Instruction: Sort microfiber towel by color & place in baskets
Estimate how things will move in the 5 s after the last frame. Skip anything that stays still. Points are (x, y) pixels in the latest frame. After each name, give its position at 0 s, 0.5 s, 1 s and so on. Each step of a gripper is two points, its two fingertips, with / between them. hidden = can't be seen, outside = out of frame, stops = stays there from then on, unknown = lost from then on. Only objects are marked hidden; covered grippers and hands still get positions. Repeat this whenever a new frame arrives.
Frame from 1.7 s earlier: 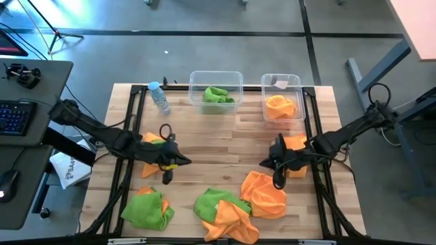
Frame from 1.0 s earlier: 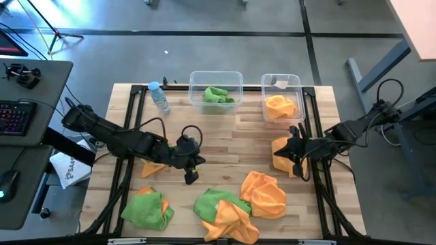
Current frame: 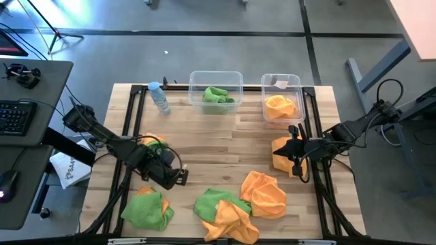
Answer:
green microfiber towel: (146, 212) (146, 212) (146, 212) (146, 212) (146, 212) (153, 206) (159, 201) (166, 195) (164, 193) (162, 182) (156, 183)
orange microfiber towel: (151, 201) (151, 201) (151, 201) (151, 201) (151, 201) (156, 199) (161, 197) (167, 195) (167, 192) (165, 184) (162, 184)
robot's left gripper: (175, 183)/(175, 183) (163, 194)/(163, 194) (160, 192)/(163, 193) (157, 192)/(161, 193) (156, 192)/(160, 194) (156, 194)/(156, 194) (160, 187)/(160, 187) (157, 190)/(157, 190) (152, 190)/(152, 190) (150, 175)/(150, 175) (148, 171)/(148, 171)
robot's right gripper: (274, 153)/(274, 153) (274, 153)/(274, 153) (274, 153)/(274, 153) (274, 153)/(274, 153) (274, 153)/(274, 153) (274, 153)/(274, 153) (274, 153)/(274, 153) (274, 153)/(274, 153) (274, 153)/(274, 153) (273, 155)/(273, 155) (244, 172)/(244, 172)

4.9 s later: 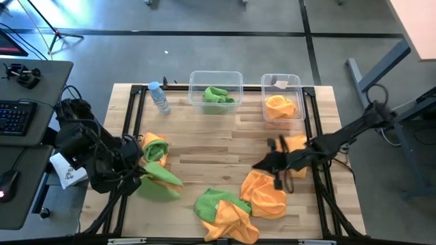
green microfiber towel: (157, 182) (153, 185) (150, 188) (148, 190) (150, 189) (152, 182) (154, 167) (152, 161) (151, 154) (158, 156) (165, 151)
orange microfiber towel: (162, 184) (163, 185) (163, 186) (163, 187) (162, 188) (160, 190) (156, 191) (156, 191) (156, 191) (160, 190) (163, 190)
robot's left gripper: (147, 172)/(147, 172) (135, 179)/(135, 179) (129, 177)/(129, 177) (131, 175)/(131, 175) (137, 173)/(137, 173) (144, 170)/(144, 170) (136, 133)/(136, 133) (135, 128)/(135, 128) (137, 132)/(137, 132) (143, 131)/(143, 131) (159, 132)/(159, 132)
robot's right gripper: (252, 168)/(252, 168) (225, 179)/(225, 179) (196, 176)/(196, 176) (172, 189)/(173, 183) (162, 189)/(167, 179) (174, 185)/(174, 184) (176, 190)/(176, 190) (171, 193)/(171, 193) (170, 198)/(171, 191) (194, 188)/(195, 184) (220, 181)/(220, 181)

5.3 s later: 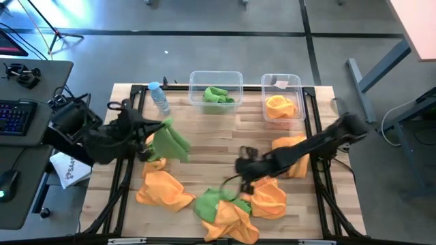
green microfiber towel: (170, 142) (200, 116) (224, 79) (217, 82) (216, 91) stops
robot's left gripper: (165, 122)/(165, 122) (196, 86)/(196, 86) (220, 48)/(220, 48) (224, 54)/(224, 54) (224, 76)/(224, 76) (222, 85)/(223, 86) (221, 81)/(223, 85) (224, 91)/(225, 92) (209, 135)/(209, 135) (198, 155)/(198, 155) (194, 156)/(194, 156)
robot's right gripper: (237, 172)/(237, 172) (258, 163)/(258, 163) (257, 156)/(257, 156) (259, 139)/(259, 139) (260, 138)/(260, 138) (259, 139)/(259, 139) (259, 139)/(259, 139) (259, 143)/(259, 143) (258, 147)/(258, 147) (261, 149)/(261, 149) (285, 152)/(285, 152)

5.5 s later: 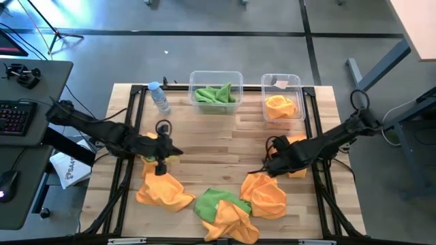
orange microfiber towel: (291, 156) (290, 156) (279, 155) (263, 153) (250, 149) (248, 137) (267, 108) (281, 94) (283, 96) (281, 101) (280, 102)
robot's left gripper: (182, 153)/(182, 153) (181, 158)/(181, 158) (181, 158)/(181, 158) (183, 155)/(183, 155) (184, 154)/(184, 154) (184, 152)/(184, 152) (183, 132)/(183, 132) (177, 124)/(177, 124) (178, 119)/(178, 119) stops
robot's right gripper: (276, 157)/(281, 156) (279, 164)/(283, 163) (270, 161)/(270, 161) (257, 142)/(257, 142) (259, 136)/(259, 136) (261, 127)/(261, 127) (279, 97)/(279, 97) (290, 79)/(290, 79) (289, 79)/(289, 79) (279, 85)/(279, 85) (279, 93)/(279, 93)

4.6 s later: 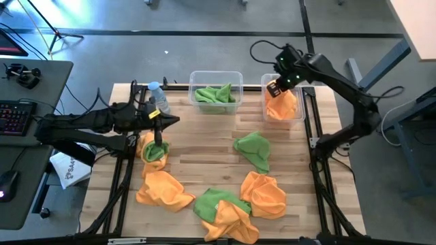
robot's left gripper: (180, 119)/(180, 119) (179, 119)/(179, 119) (179, 117)/(179, 117) (178, 118)/(178, 118) (177, 120)/(177, 120) (178, 127)/(178, 127) (177, 132)/(177, 132) (183, 132)/(183, 136) (187, 161)/(187, 163) (172, 188)/(173, 190) (166, 199)/(166, 202)
robot's right gripper: (278, 88)/(278, 88) (279, 97)/(279, 97) (277, 101)/(278, 100) (275, 93)/(281, 89) (276, 94)/(277, 94) (259, 117)/(259, 117) (254, 143)/(254, 143) (256, 150)/(256, 150) (264, 156)/(264, 156) (267, 161)/(267, 161) (268, 160)/(268, 160)

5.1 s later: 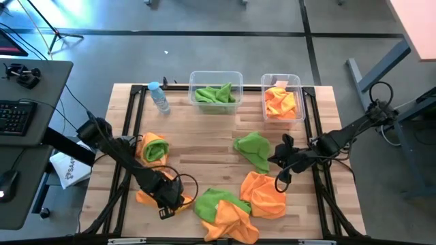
orange microfiber towel: (163, 193) (166, 198) (167, 201) (166, 202) (169, 202) (182, 186) (189, 149) (199, 139) (204, 135) (209, 130) (220, 124)
robot's left gripper: (165, 200)/(165, 203) (169, 205)/(169, 205) (178, 182)/(178, 182) (167, 188)/(171, 192) (167, 195)/(169, 197) (179, 182)/(179, 182) (183, 147)/(183, 147) (197, 137)/(197, 137) (206, 135)/(206, 135) (201, 121)/(201, 122) (187, 105)/(187, 110)
robot's right gripper: (268, 160)/(268, 160) (268, 160)/(268, 160) (268, 160)/(268, 160) (267, 161)/(267, 161) (267, 161)/(267, 161) (267, 161)/(267, 161) (257, 154)/(258, 152) (231, 148)/(234, 138) (198, 137)/(204, 126) (199, 126)/(199, 125) (220, 122)/(221, 122)

